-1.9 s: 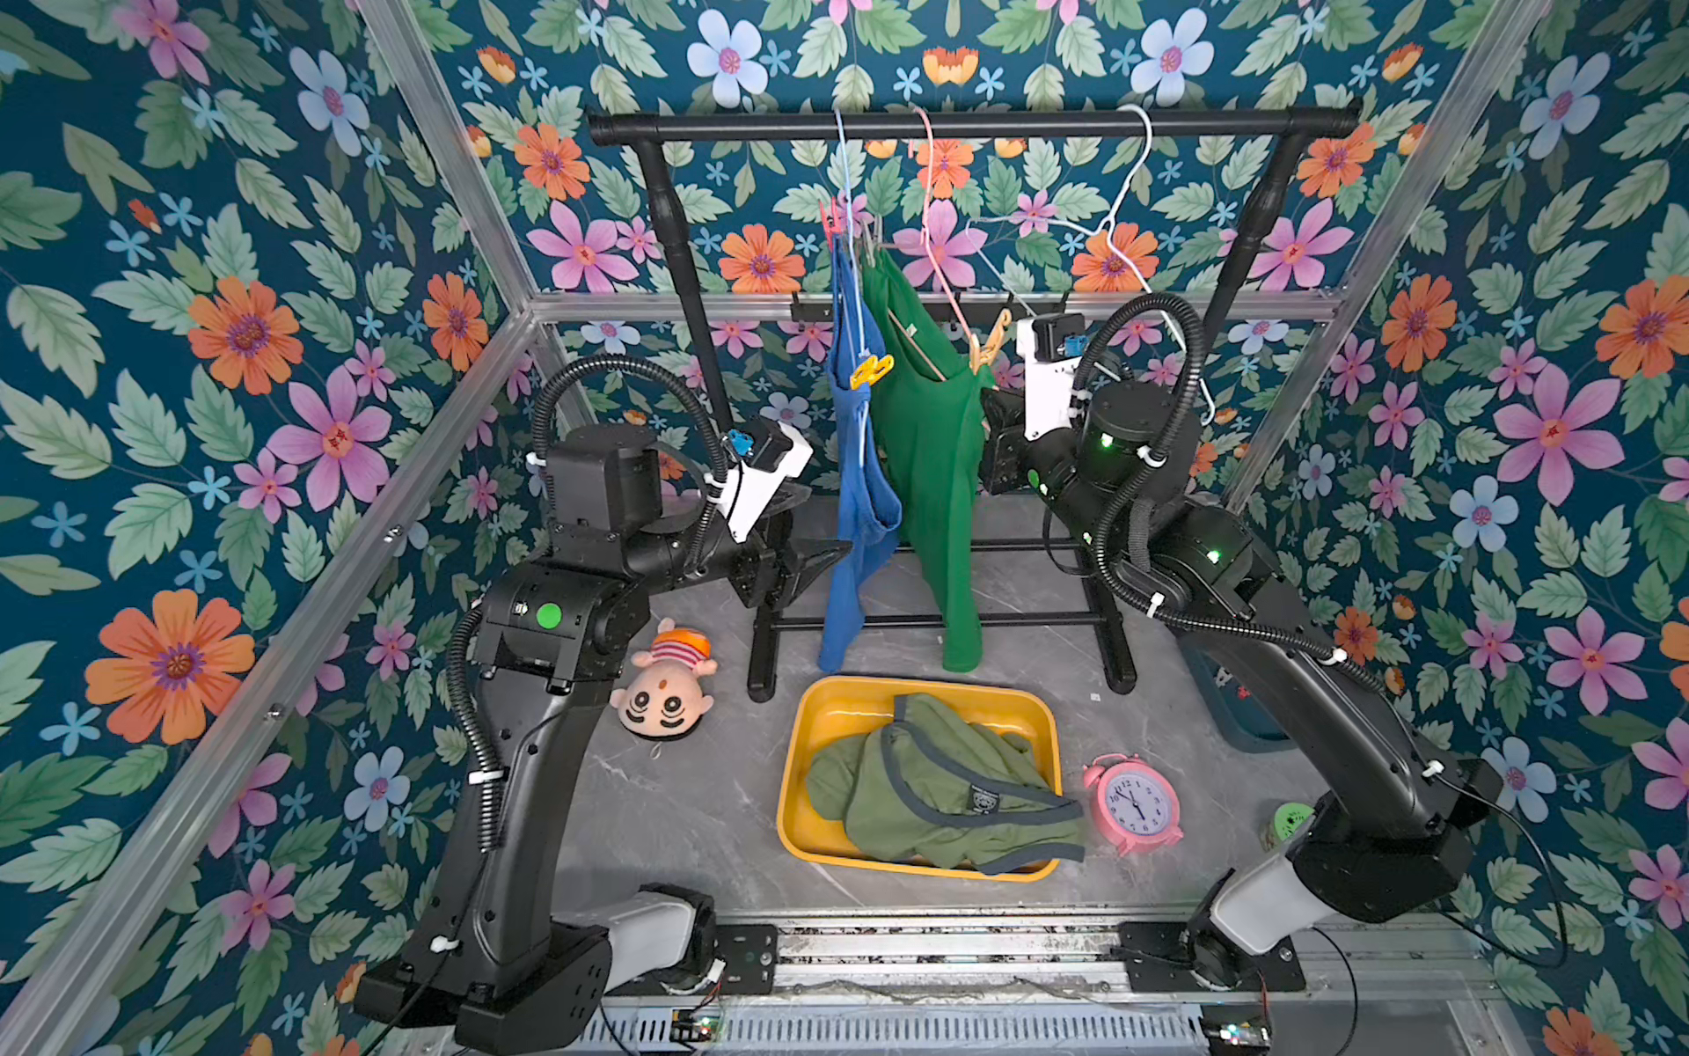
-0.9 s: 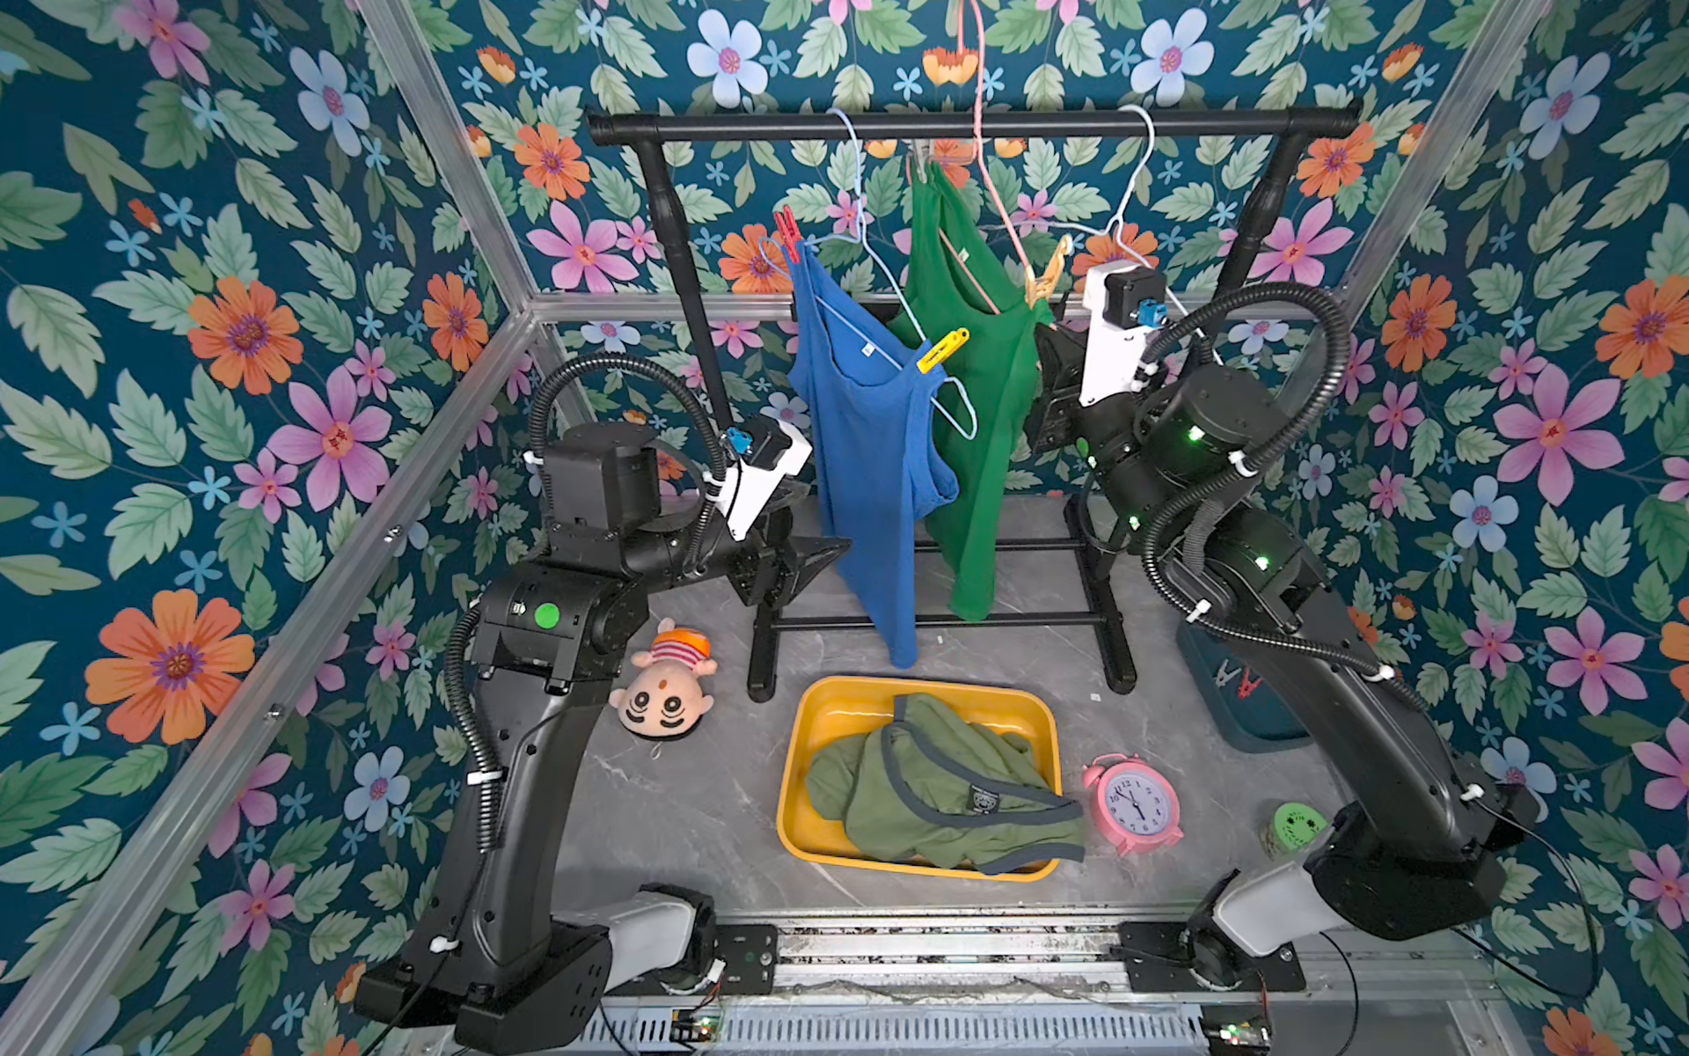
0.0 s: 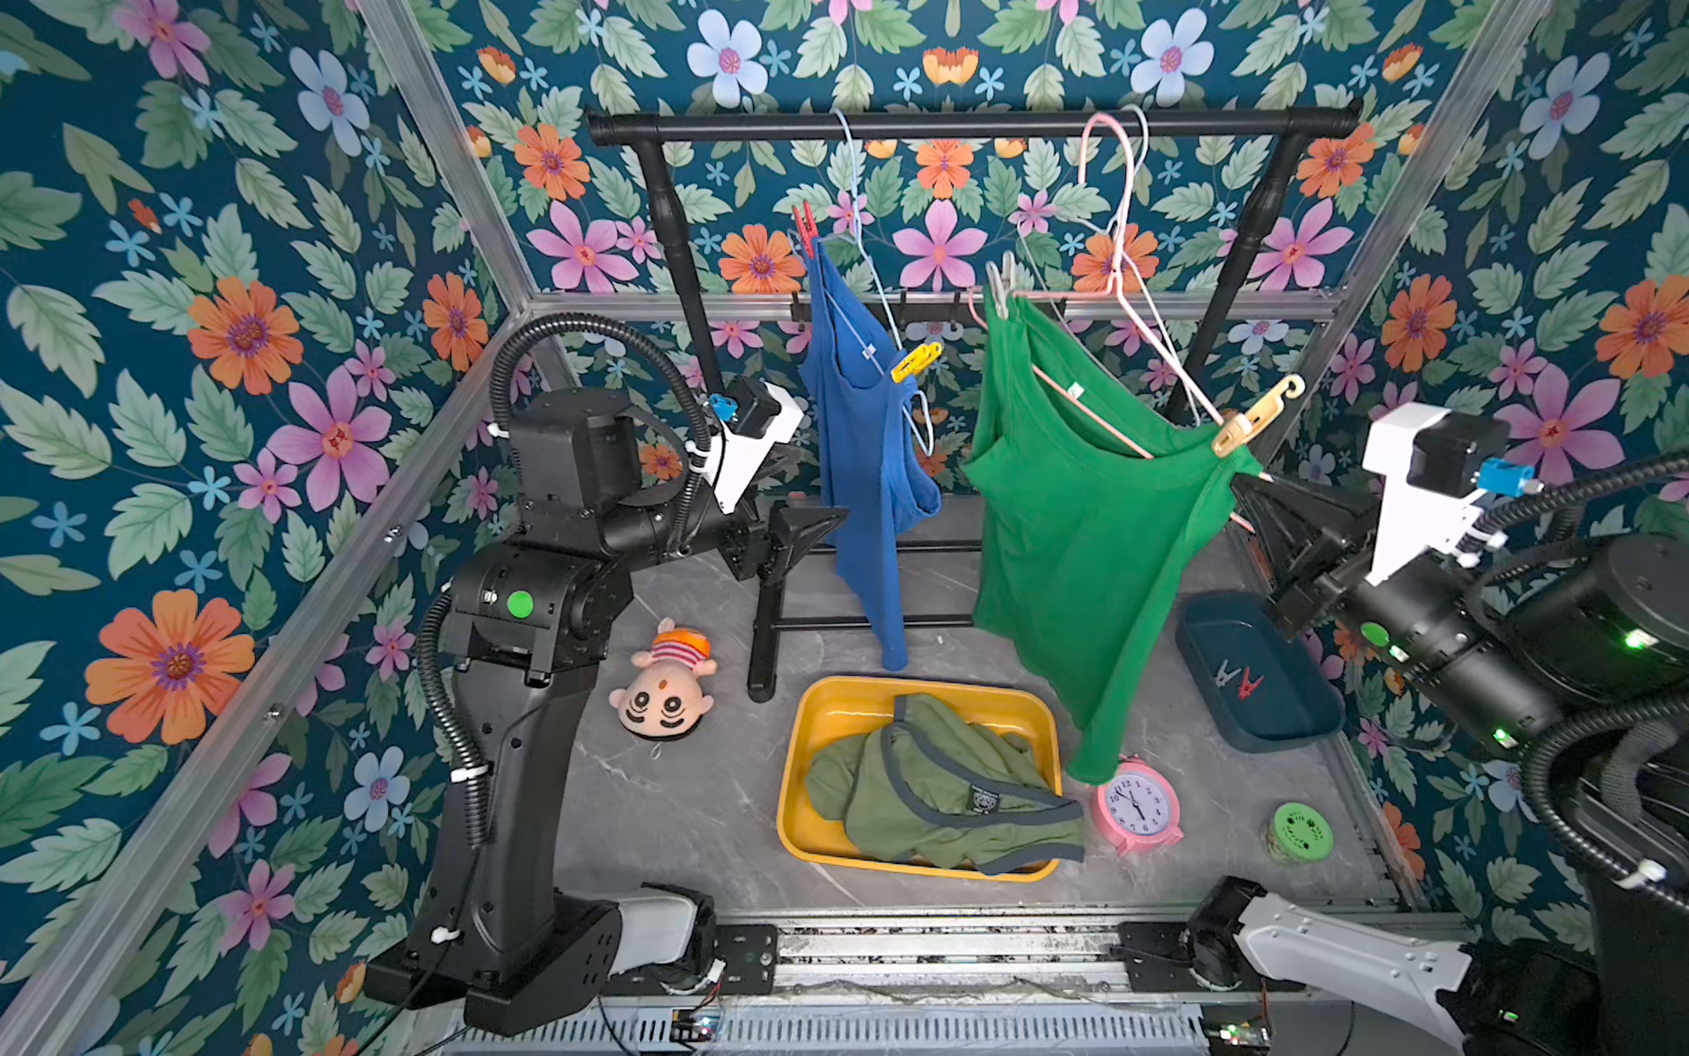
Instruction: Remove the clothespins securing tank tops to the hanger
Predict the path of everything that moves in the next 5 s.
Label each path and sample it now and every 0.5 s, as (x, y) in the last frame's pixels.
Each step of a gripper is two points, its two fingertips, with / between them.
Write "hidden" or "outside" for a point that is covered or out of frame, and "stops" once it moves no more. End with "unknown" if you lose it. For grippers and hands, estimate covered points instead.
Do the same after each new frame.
pink wire hanger: (1119, 370) (1106, 430) (1029, 459) (948, 506) (889, 535) (866, 541) (850, 543) (841, 552) (850, 563) (860, 582) (861, 588)
green tank top: (1087, 523) (1085, 581) (1016, 618) (974, 643) (943, 661) (924, 668) (908, 672) (897, 677) (899, 678) (894, 693) (890, 699)
beige clothespin: (1256, 414) (1293, 478) (1227, 494) (1125, 512) (1079, 517) (1047, 520) (1012, 522) (999, 518) (1000, 501) (997, 524) (996, 530)
gray clothespin: (1003, 285) (940, 351) (852, 396) (792, 468) hidden hidden hidden hidden (691, 615) (696, 629) (706, 633)
robot's left gripper: (804, 444)/(844, 502) (797, 430)/(840, 496) (765, 422)/(816, 503) (778, 428)/(822, 515) (788, 435)/(828, 519) (809, 473)/(822, 501) (815, 494)/(817, 497) (823, 493)/(824, 497) (828, 513)/(829, 516) (831, 543)/(832, 545) (838, 543)/(839, 545)
robot's right gripper: (1227, 471)/(1228, 470) (1255, 534)/(1256, 533) (1209, 549)/(1210, 547) (1122, 564)/(1123, 562) (1082, 571)/(1082, 570) (1046, 577)/(1046, 575) (1022, 567)/(1022, 565) (1014, 565)/(1014, 564) (1028, 544)/(1044, 505) (1083, 506)/(1088, 470) (1058, 526)/(1046, 495)

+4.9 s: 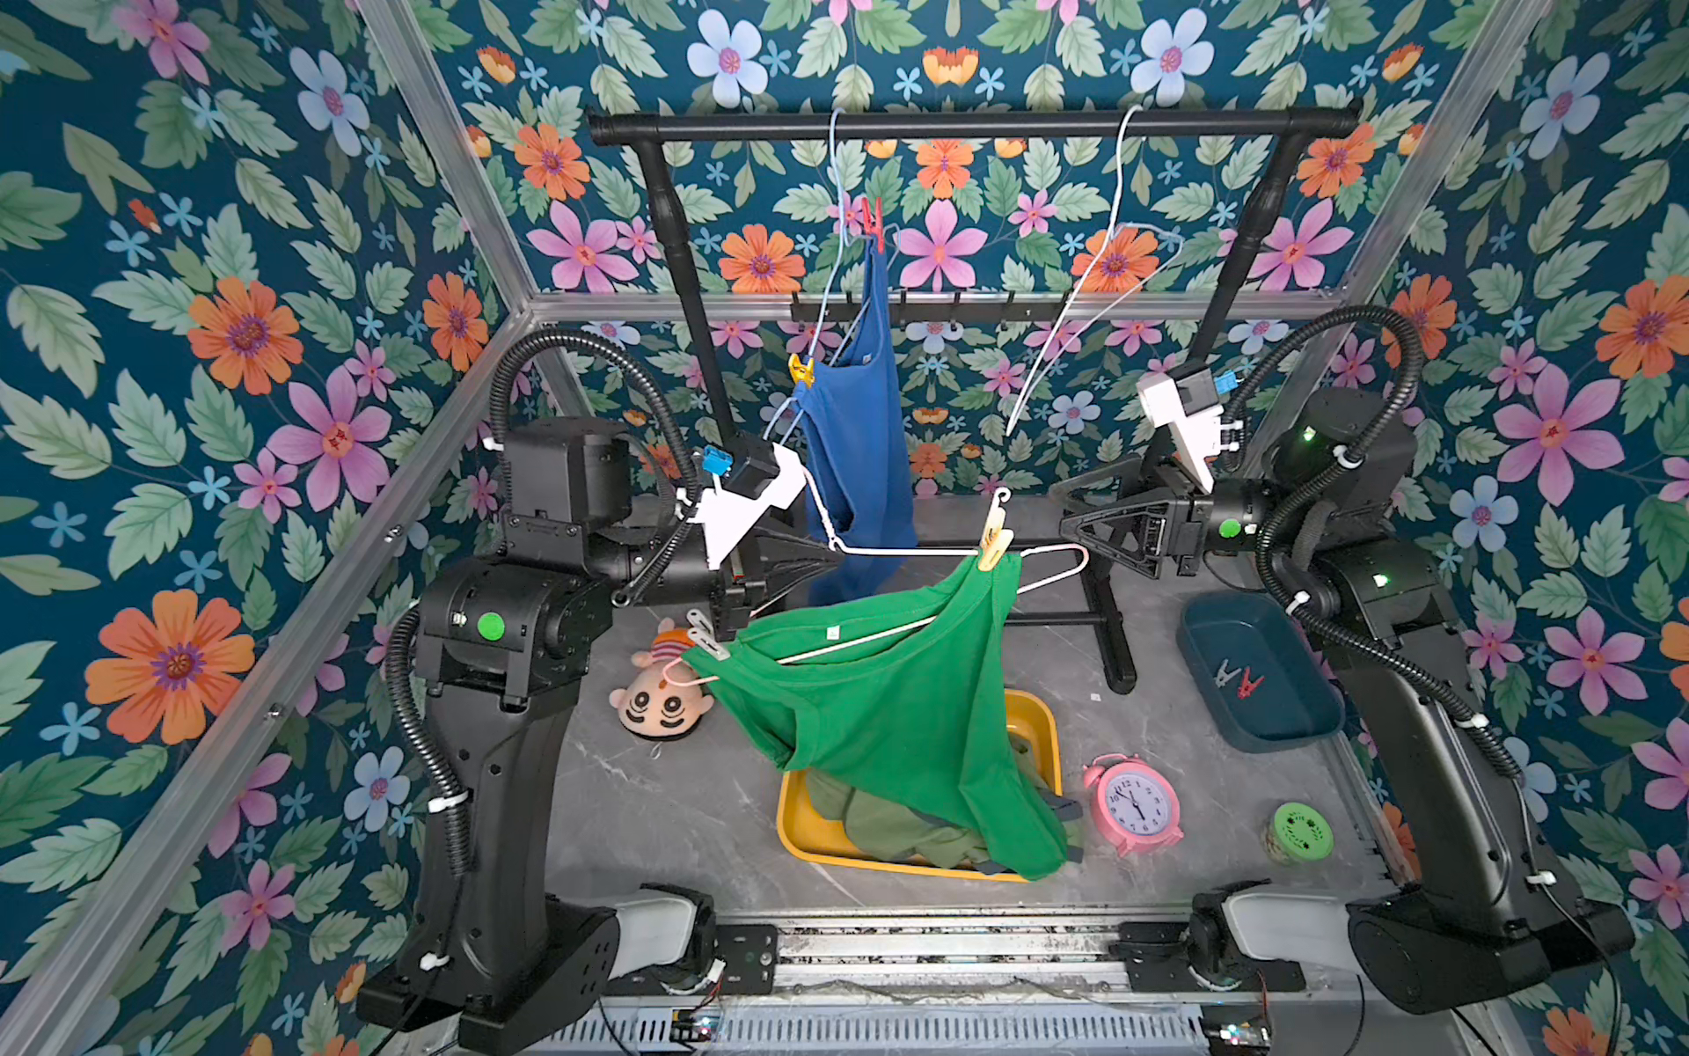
beige clothespin: (995, 531) (1000, 528) (1000, 525) (1000, 525) (1000, 529) (1001, 539) (1012, 511) (1107, 473) (1211, 566) (1248, 644) (1256, 676)
robot's right gripper: (1065, 526)/(1053, 493) (1026, 526)/(1016, 493) (1003, 531)/(995, 499) (997, 530)/(990, 503) (997, 526)/(991, 508) (996, 520)/(994, 512) (1011, 491)/(1008, 484) (1099, 432)/(1100, 429) (1229, 540)/(1233, 542) (1268, 632)/(1274, 637) (1264, 657)/(1270, 662)

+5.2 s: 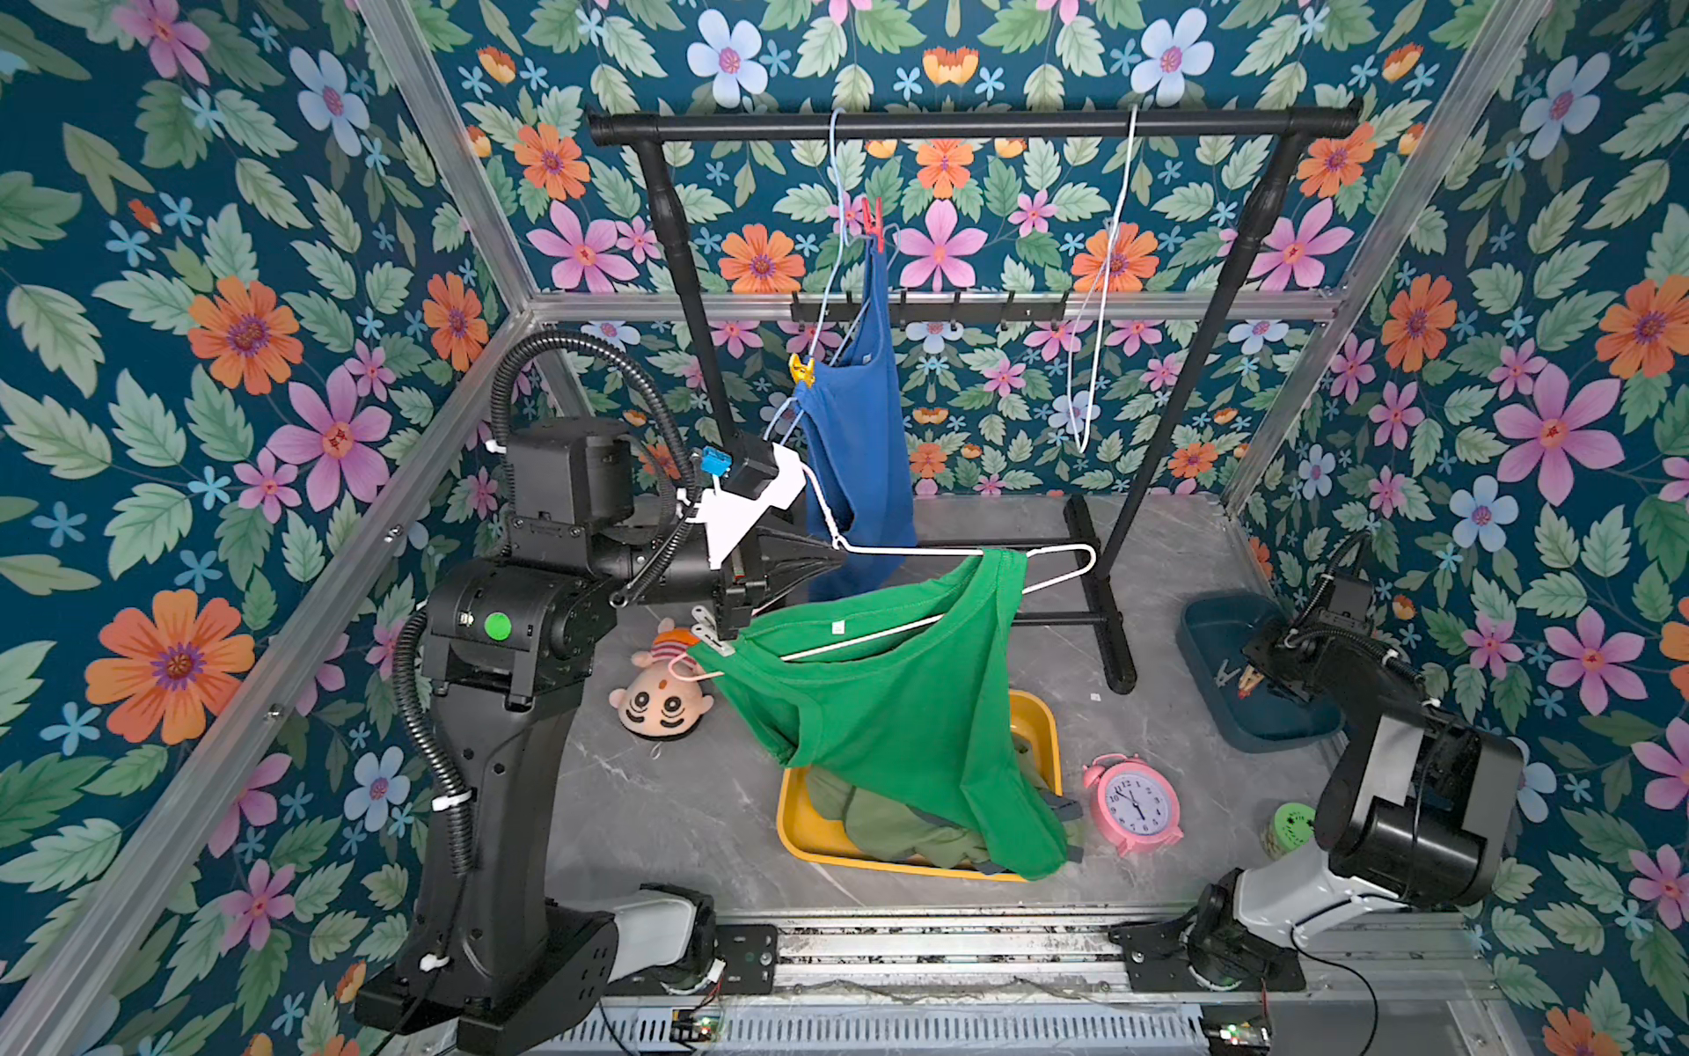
pink wire hanger: (866, 586) (868, 591) (874, 586) (876, 589) (877, 592) (881, 598) (887, 607) (992, 578) (1050, 578) (1045, 571) (1028, 556)
green tank top: (895, 697) (897, 702) (900, 697) (903, 700) (905, 703) (907, 709) (913, 718) (976, 692) (1016, 692) (1008, 687) (992, 677)
gray clothespin: (710, 631) (713, 634) (721, 626) (723, 626) (727, 629) (732, 633) (742, 639) (829, 575) (876, 557) (865, 554) (849, 544)
robot's left gripper: (841, 543)/(842, 545) (843, 546)/(843, 548) (849, 539)/(850, 541) (852, 541)/(853, 543) (853, 541)/(854, 543) (854, 546)/(854, 548) (841, 527)/(850, 565) (821, 455)/(850, 534) (823, 465)/(851, 540) stops
robot's right gripper: (1255, 651)/(1273, 665) (1247, 632)/(1270, 649) (1197, 533)/(1210, 533) (951, 546)/(953, 530) (849, 528)/(851, 513) (828, 538)/(828, 533) (840, 548)/(840, 546) (952, 506)/(952, 504) (1031, 497)/(1031, 494) (1033, 499)/(1032, 496) (1017, 465)/(1016, 463)

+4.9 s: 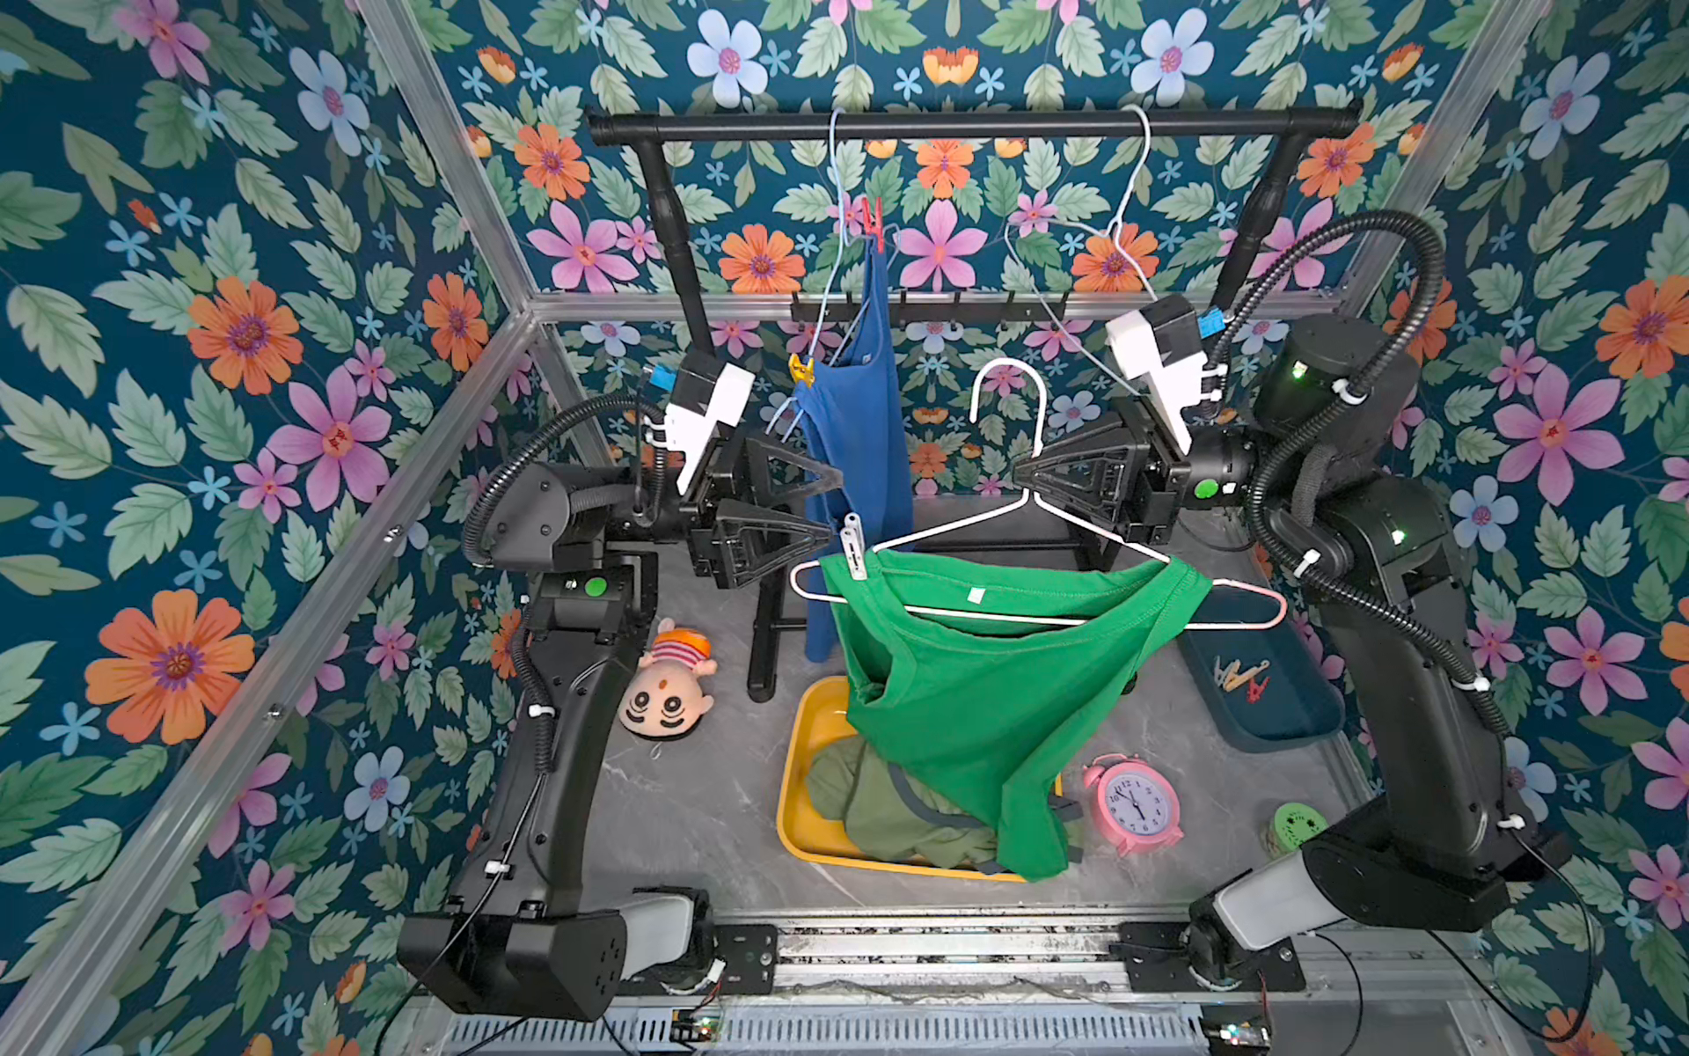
pink wire hanger: (1032, 560) (1011, 544) (1008, 539) (1011, 533) (987, 549) (950, 676) (929, 739) (931, 760) stops
green tank top: (995, 678) (982, 671) (979, 668) (982, 665) (968, 676) (958, 747) (947, 780) stops
gray clothespin: (852, 546) (834, 536) (829, 533) (831, 539) (808, 515) stops
robot's left gripper: (833, 463)/(823, 519) (833, 471)/(824, 521) (831, 487)/(827, 509) (830, 494)/(829, 498) (802, 468)/(802, 472) (790, 459)/(790, 465) (793, 461)/(793, 466) stops
robot's right gripper: (1017, 473)/(1016, 471) (1002, 452)/(1001, 450) (997, 445)/(996, 443) (997, 442)/(996, 440) (970, 463)/(970, 461) (920, 598)/(920, 596) (883, 670)/(883, 670) (891, 701)/(898, 692) (915, 615)/(926, 598) (867, 559)/(866, 523) (792, 526)/(793, 493)

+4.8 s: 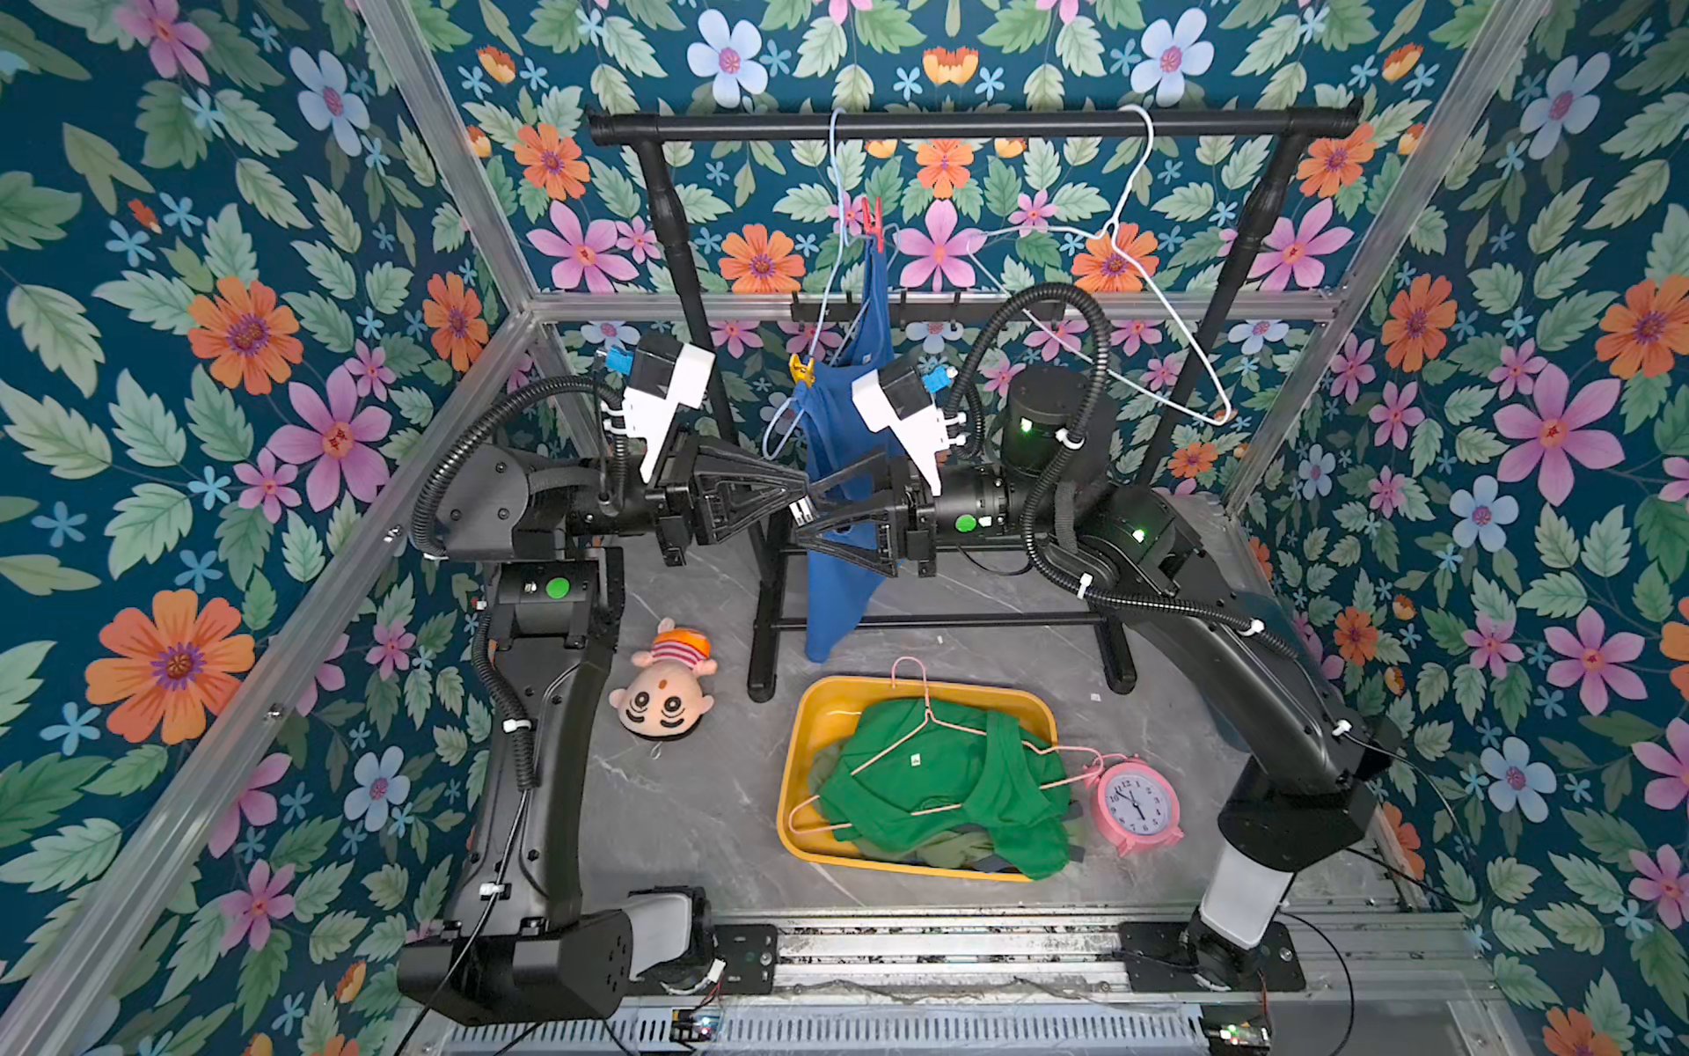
gray clothespin: (802, 507) (798, 503) (794, 491) (874, 505) (1056, 570) (1204, 639) (1235, 671) (1230, 676) (1230, 676) hidden hidden
robot's left gripper: (798, 468)/(798, 472) (798, 466)/(797, 470) (798, 450)/(796, 486) (790, 425)/(787, 493) (792, 433)/(789, 493) (794, 444)/(791, 501) (795, 448)/(793, 503) stops
robot's right gripper: (803, 535)/(805, 499) (791, 529)/(791, 505) (791, 525)/(791, 514) (835, 546)/(836, 536) (1035, 608)/(1042, 602) (1217, 653)/(1225, 659) (1242, 654)/(1249, 662) (1234, 654)/(1252, 673) (1115, 581)/(1127, 585) (945, 696)/(955, 693) (924, 712)/(932, 709)

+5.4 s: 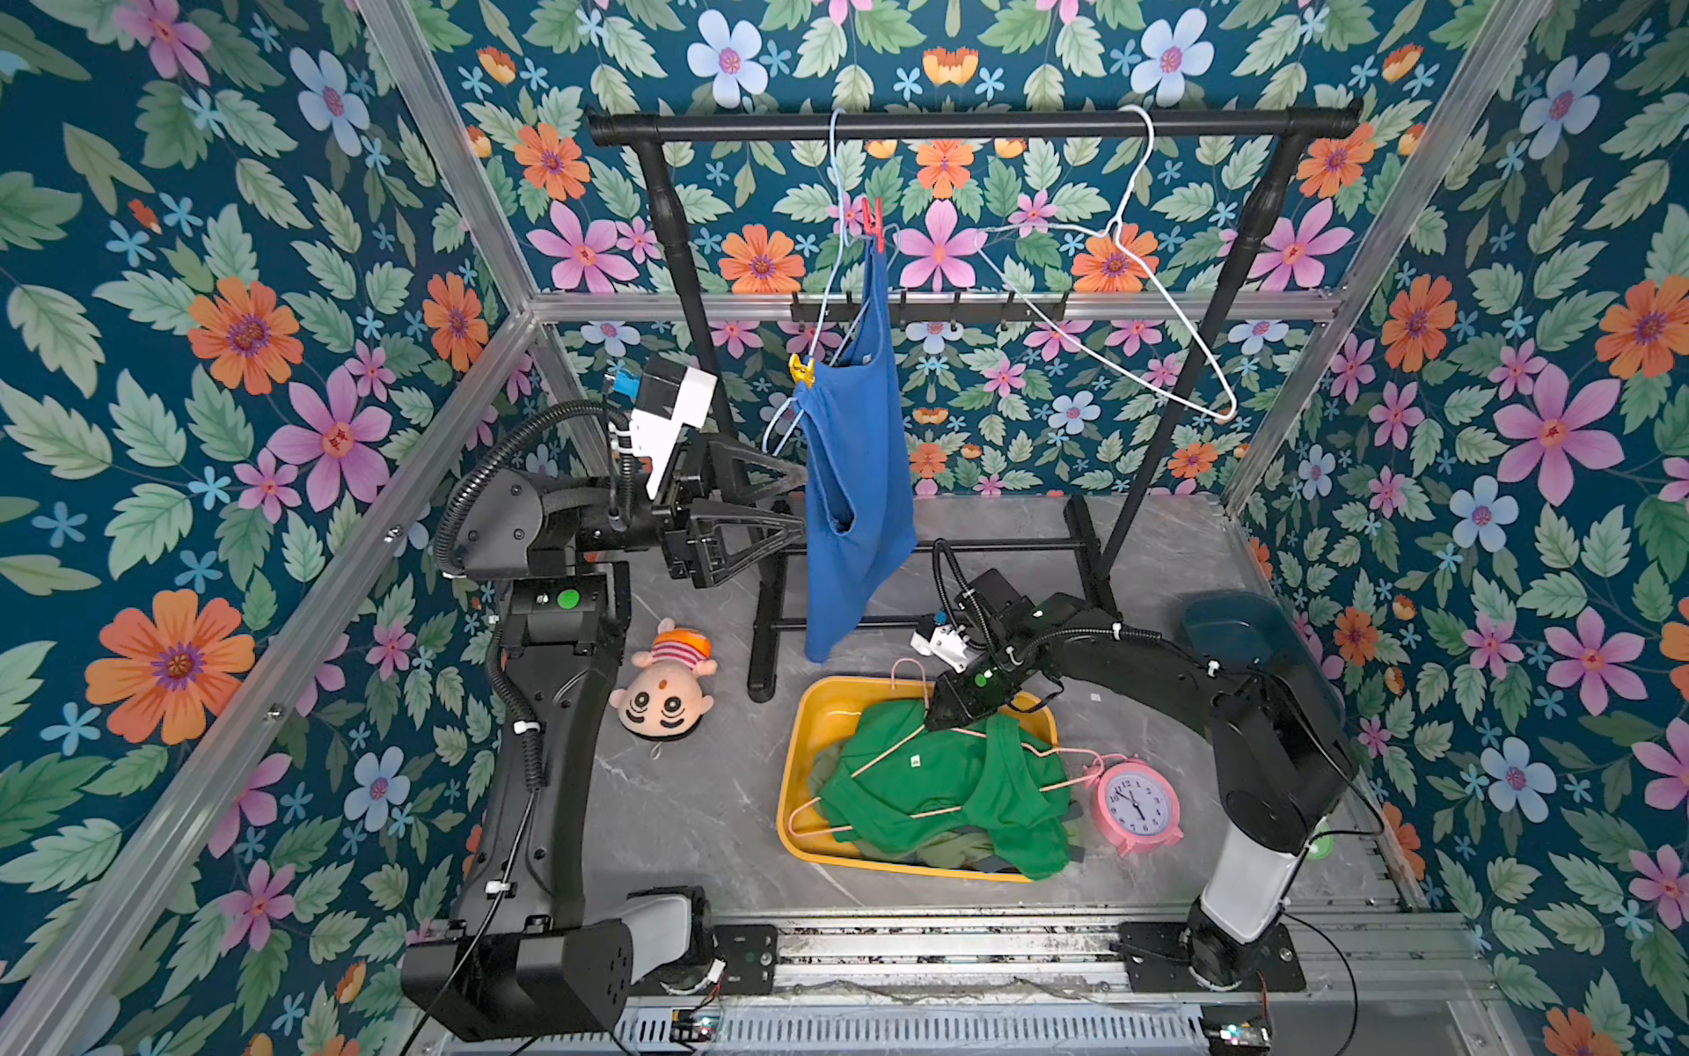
pink wire hanger: (937, 768) (929, 776) (926, 779) (946, 737) (963, 685) (968, 662) (957, 645) (932, 624) (931, 627) (943, 638) (955, 642)
green tank top: (950, 779) (947, 784) (945, 784) (951, 773) (953, 740) (951, 718) (942, 708) (925, 696) (926, 699) stops
robot's left gripper: (797, 460)/(795, 512) (798, 459)/(795, 511) (797, 459)/(794, 511) (797, 466)/(794, 517) (792, 509)/(791, 550) (765, 466)/(807, 506) (746, 540)/(803, 575) (749, 541)/(809, 571) (758, 549)/(816, 579) (768, 551)/(801, 567) (779, 560)/(781, 562)
robot's right gripper: (926, 726)/(934, 722) (915, 727)/(918, 725) (893, 730)/(894, 730) (918, 689)/(918, 688) (940, 615)/(941, 613) (948, 588)/(949, 587) (943, 573)/(944, 572) (905, 561)/(906, 559) (901, 563)/(902, 561) (910, 580)/(911, 578) (942, 609)/(942, 606)

